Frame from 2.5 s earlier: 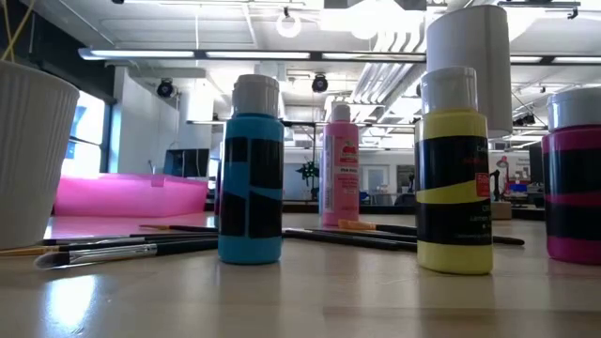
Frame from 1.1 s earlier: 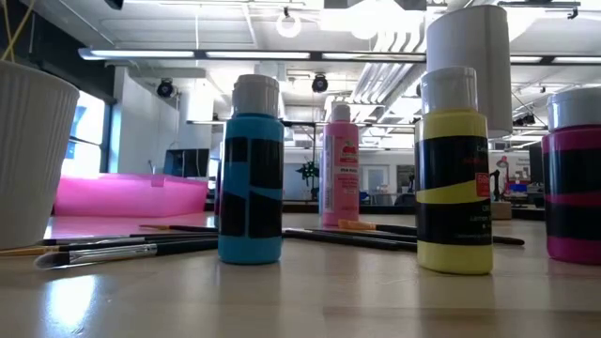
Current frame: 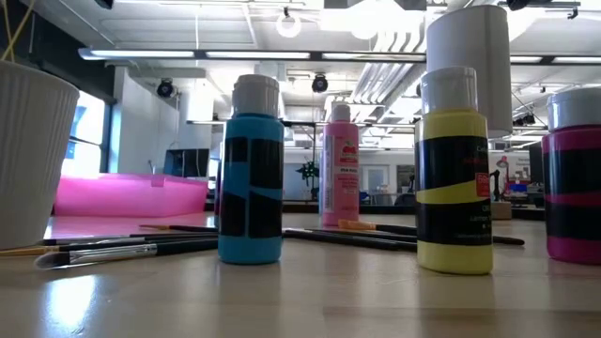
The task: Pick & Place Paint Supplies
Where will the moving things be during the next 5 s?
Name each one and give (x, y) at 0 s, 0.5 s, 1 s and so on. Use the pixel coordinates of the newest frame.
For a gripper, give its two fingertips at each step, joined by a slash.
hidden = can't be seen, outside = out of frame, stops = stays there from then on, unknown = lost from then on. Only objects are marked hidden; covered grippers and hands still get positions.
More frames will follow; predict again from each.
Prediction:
robot's left gripper: outside outside outside (110, 0)/(110, 0) (126, 31)/(126, 31) (120, 56)/(120, 56) (120, 57)/(120, 57) (120, 57)/(120, 57) (130, 64)/(130, 64) (126, 60)/(126, 60) (126, 49)/(126, 49)
robot's right gripper: outside outside outside (480, 14)/(480, 14) (472, 33)/(472, 33) (467, 69)/(467, 69) (469, 71)/(469, 71) (469, 71)/(469, 71) (464, 70)/(463, 70) stops

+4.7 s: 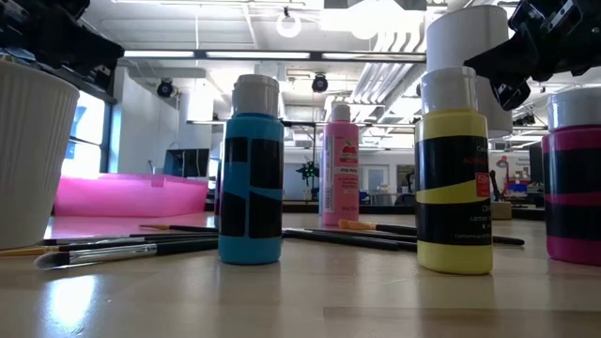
robot's left gripper: (123, 54)/(123, 54) (126, 52)/(126, 52) (130, 49)/(130, 49) (150, 47)/(150, 47) (160, 69)/(160, 69) (172, 88)/(172, 88) (186, 88)/(186, 88) (195, 111)/(195, 111) (192, 110)/(192, 110) (187, 113)/(187, 113) (182, 119)/(188, 113)
robot's right gripper: (465, 67)/(465, 67) (460, 52)/(460, 52) (464, 40)/(464, 40) (455, 43)/(455, 43) (442, 36)/(442, 36) (441, 20)/(440, 20) stops

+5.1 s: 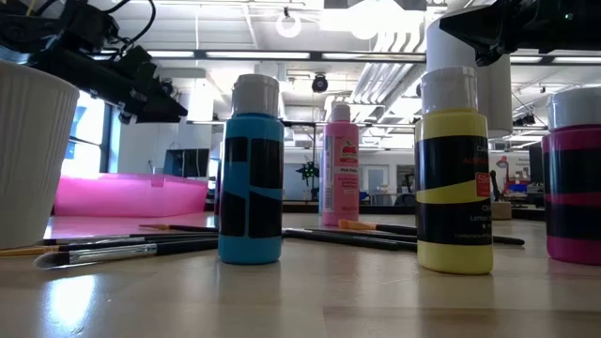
robot's left gripper: (180, 122)/(187, 116) (196, 119)/(201, 111) (219, 133)/(224, 126) (235, 136)/(240, 129) (238, 140)/(244, 133) (238, 143)/(245, 137) (240, 144)/(249, 140) stops

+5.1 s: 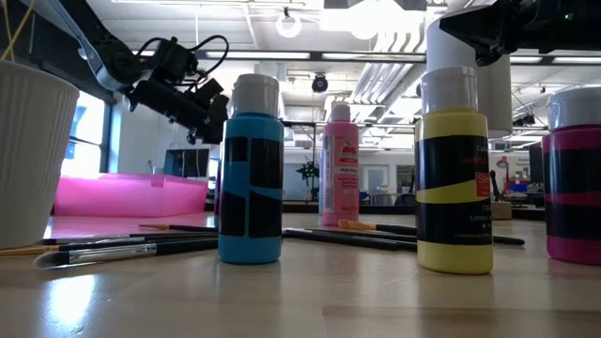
light pink paint bottle: hidden hidden (190, 108) (169, 124) (163, 139) (162, 153) (172, 165) (184, 172) (191, 176) stops
robot's left gripper: (242, 145)/(247, 142) (236, 115)/(241, 112) (198, 75)/(204, 73) (168, 94)/(177, 94) (164, 112)/(174, 113) (166, 121)/(176, 120) (178, 134)/(188, 133) (190, 143)/(199, 142) (193, 147)/(202, 147) stops

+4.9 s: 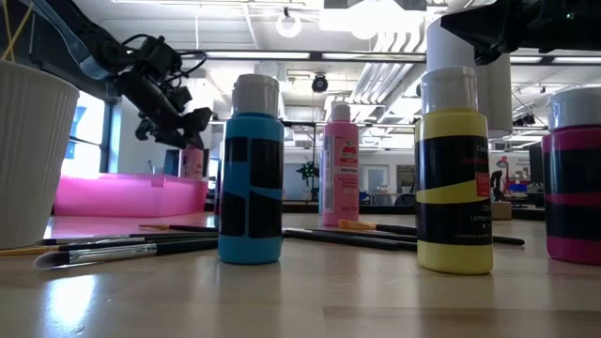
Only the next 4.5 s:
robot's left gripper: (191, 150)/(203, 148) (189, 150)/(207, 148) (189, 150)/(207, 147) (189, 150)/(207, 147) (185, 137)/(203, 134) (188, 103)/(201, 91) (194, 98)/(203, 80) (226, 83)/(232, 70) (225, 94)/(235, 83) (227, 94)/(236, 82)
robot's right gripper: (441, 22)/(441, 22) (442, 21)/(441, 22) (442, 21)/(441, 22) (442, 21)/(441, 22) (441, 25)/(441, 25) (441, 25)/(441, 25) (441, 25)/(441, 25) (441, 24)/(441, 24) (442, 23)/(442, 23) outside

